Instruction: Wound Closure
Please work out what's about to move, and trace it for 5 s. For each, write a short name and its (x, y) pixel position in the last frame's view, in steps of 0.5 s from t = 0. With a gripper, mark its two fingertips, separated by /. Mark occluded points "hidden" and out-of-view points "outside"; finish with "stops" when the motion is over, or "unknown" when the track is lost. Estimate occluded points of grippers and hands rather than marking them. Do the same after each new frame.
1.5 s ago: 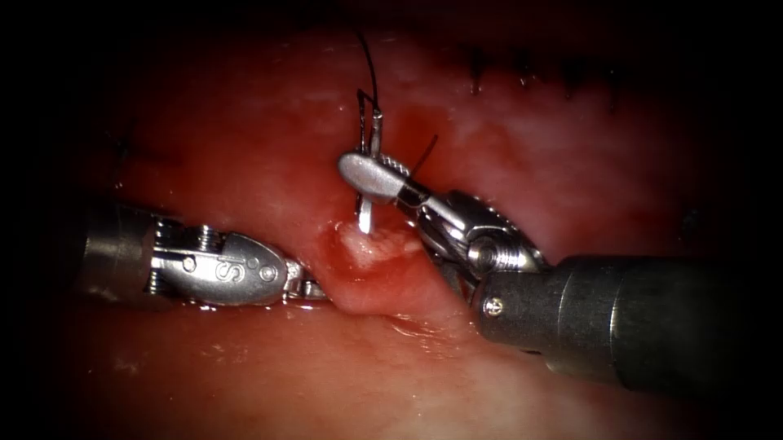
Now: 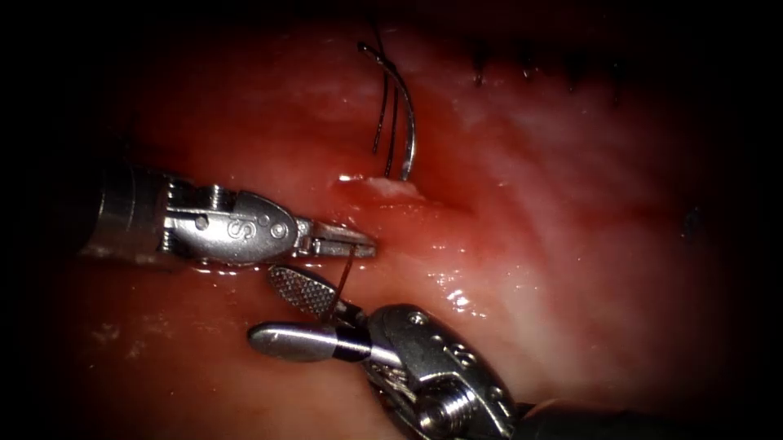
curved suture needle: (403, 132) (403, 133) (403, 133) (403, 134) (404, 138) (397, 141) (388, 148) (376, 170) (375, 187) (372, 196) (369, 205)
black suture thread: (387, 100) (387, 100) (387, 100) (387, 102) (387, 104) (384, 102) (379, 97) (373, 80) (371, 74) (372, 75) (383, 86)
left gripper: (374, 243)/(373, 253) (375, 245)/(374, 254) (375, 246)/(374, 255) (376, 248)/(374, 256) (374, 252)/(373, 260) (373, 256)/(372, 263) (374, 261)/(373, 267) (370, 277)/(368, 284) (366, 288)/(363, 295) (362, 295)/(359, 302) (359, 304)/(357, 311)
right gripper: (248, 336)/(269, 274) (306, 257)/(335, 199) (364, 177)/(401, 125) (374, 112)/(417, 69) (372, 95)/(395, 70) (366, 93)/(375, 73) (353, 96)/(361, 65) (345, 110)/(359, 89) (351, 126)/(368, 110) (346, 135)/(363, 122) (342, 149)/(353, 142)

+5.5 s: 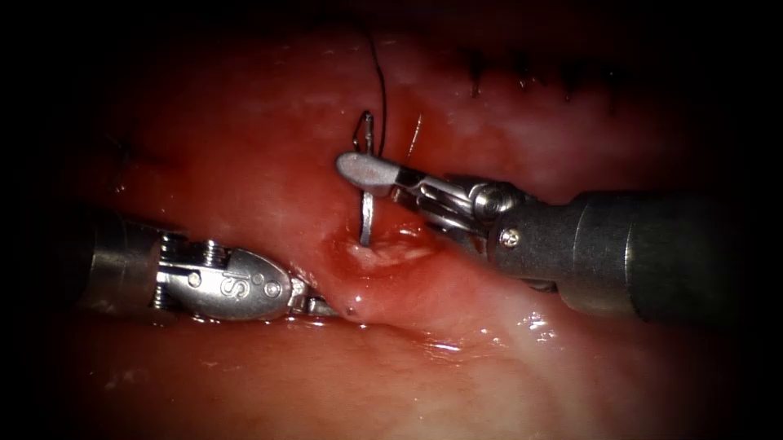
curved suture needle: (365, 216) (343, 265) (332, 303) (363, 223) (377, 189) (379, 196) (360, 216) (328, 257) (280, 269) (281, 271) (271, 253)
black suture thread: (383, 97) (373, 111) (365, 120) (373, 114) (378, 111) (376, 114) (374, 111) (377, 115) (376, 134) (374, 137) (373, 145)
left gripper: (356, 310)/(354, 319) (354, 304)/(351, 313) (356, 290)/(354, 298) (367, 258)/(361, 290) (379, 234)/(368, 286) (388, 232)/(382, 272) (377, 238)/(373, 264) (345, 268)/(338, 297) (298, 284)/(286, 318) (301, 288)/(289, 323) (292, 268)/(279, 303)
right gripper: (336, 163)/(346, 159) (310, 227)/(319, 225) (303, 229)/(316, 221) (394, 212)/(402, 194) (452, 201)/(457, 178) (457, 218)/(464, 190) (446, 244)/(451, 212) (399, 275)/(414, 208) (354, 288)/(369, 207) (336, 288)/(350, 215) (374, 286)/(388, 218)

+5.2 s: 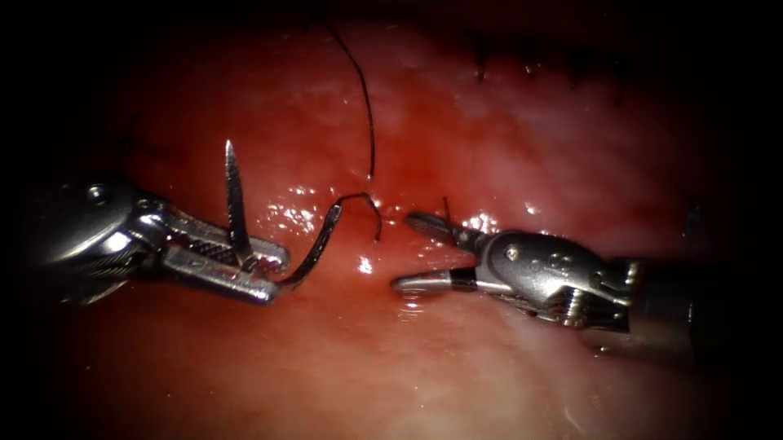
curved suture needle: (267, 244) (254, 279) (241, 286) (223, 232) (180, 223) (133, 184) (124, 166) (145, 172) (158, 173) hidden hidden
black suture thread: (372, 149) (371, 143) (370, 166) (346, 229) (352, 230) (315, 233) (319, 224) (348, 234) (320, 274) (334, 251) (338, 230)
left gripper: (288, 258)/(274, 295) (276, 303)/(260, 343) (264, 310)/(249, 349) (244, 252)/(233, 288) (199, 243)/(189, 280) (151, 199)/(142, 233) (139, 177)/(132, 209) (161, 185)/(155, 217) (176, 192)/(170, 222) (122, 145)/(115, 173) outside
right gripper: (391, 285)/(406, 219) (357, 274)/(373, 215) (367, 244)/(370, 234) (359, 350)/(365, 331) (331, 393)/(357, 299) (359, 321)/(384, 239) (376, 278)/(397, 219) (383, 306)/(387, 296) (290, 438)/(294, 433) (343, 435)/(367, 330) (374, 398)/(396, 298)

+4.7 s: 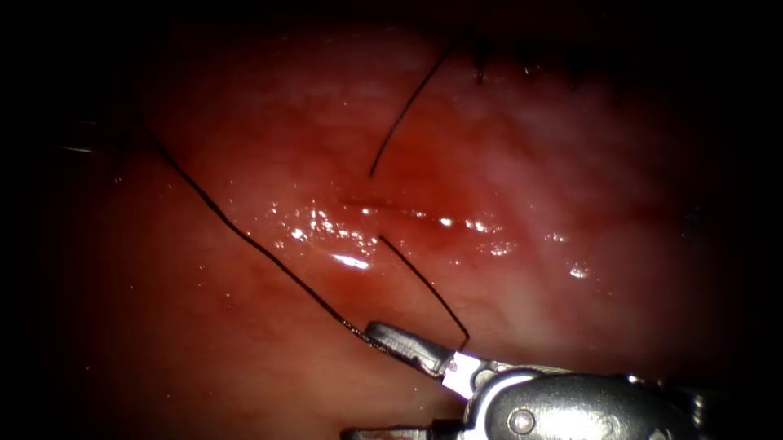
curved suture needle: hidden hidden hidden hidden hidden hidden (164, 134) (164, 134) (147, 128) (149, 130) (156, 133)
black suture thread: (345, 236) (335, 227) (332, 223) (327, 226) (317, 254) (306, 282) (336, 291) (385, 269) (356, 287) (346, 293) (344, 293)
left gripper: (100, 125)/(94, 152) outside outside (120, 109)/(115, 132) (143, 126)/(138, 150) (166, 143)/(162, 168) (181, 153)/(179, 178) (181, 155)/(178, 180) (163, 150)/(160, 176) (166, 152)/(162, 177) (173, 156)/(169, 180)
right gripper: (343, 435)/(367, 330) (390, 380)/(411, 282) (375, 326)/(396, 240) (362, 282)/(384, 205) outside outside (393, 407)/(418, 318) (460, 314)/(496, 223) (538, 269)/(566, 197) (467, 269)/(489, 202) (378, 273)/(399, 207)

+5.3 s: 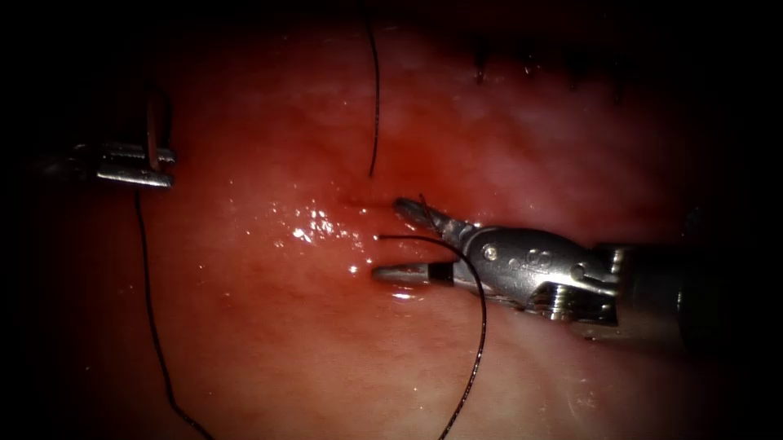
curved suture needle: (157, 133) (158, 134) (158, 134) (161, 137) (161, 137) (162, 138) (163, 140) (164, 143) stops
black suture thread: (343, 293) (339, 296) (336, 306) (320, 313) (338, 312) (373, 303) (398, 293) (422, 284) stops
left gripper: (174, 156)/(171, 182) (175, 156)/(172, 182) (175, 158)/(172, 183) (177, 160)/(175, 186) (177, 160)/(175, 186) (178, 161)/(175, 186) (179, 163)/(176, 188) (180, 165)/(177, 189) (182, 170)/(180, 194) stops
right gripper: (372, 273)/(396, 203) (358, 244)/(363, 231) (390, 329)/(395, 317) (355, 423)/(360, 408) outside (456, 394)/(487, 301) (530, 344)/(558, 265) (603, 295)/(629, 229) (390, 275)/(423, 209) (377, 251)/(409, 191) (387, 235)/(394, 222)

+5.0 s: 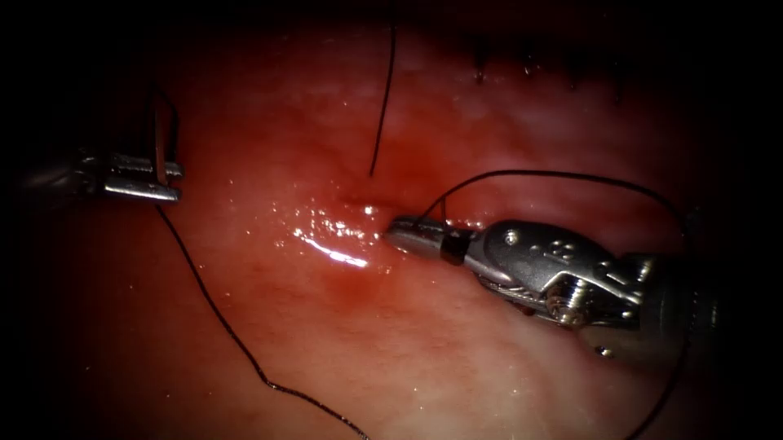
curved suture needle: (166, 147) (168, 149) (169, 150) (169, 153) (169, 155) (170, 158) (170, 159) (170, 160) (172, 162) stops
black suture thread: (420, 285) (422, 306) (367, 324) (366, 322) (366, 320) (382, 318) (391, 312) (390, 308) (368, 323) (342, 337) (347, 335)
left gripper: (182, 171)/(180, 196) (184, 172)/(181, 198) (185, 174)/(184, 199) (184, 177)/(182, 202) (184, 180)/(181, 205) (186, 182)/(183, 208) (187, 184)/(184, 209) (187, 185)/(184, 209) (189, 186)/(185, 211) stops
right gripper: (387, 235)/(394, 222) (398, 290)/(404, 276) (399, 412)/(405, 395) (442, 426)/(455, 376) (485, 438)/(504, 358) (418, 351)/(439, 271) (380, 278)/(395, 226) (394, 265)/(401, 253) (407, 342)/(413, 328) (406, 386)/(415, 363) (426, 299)/(445, 258)

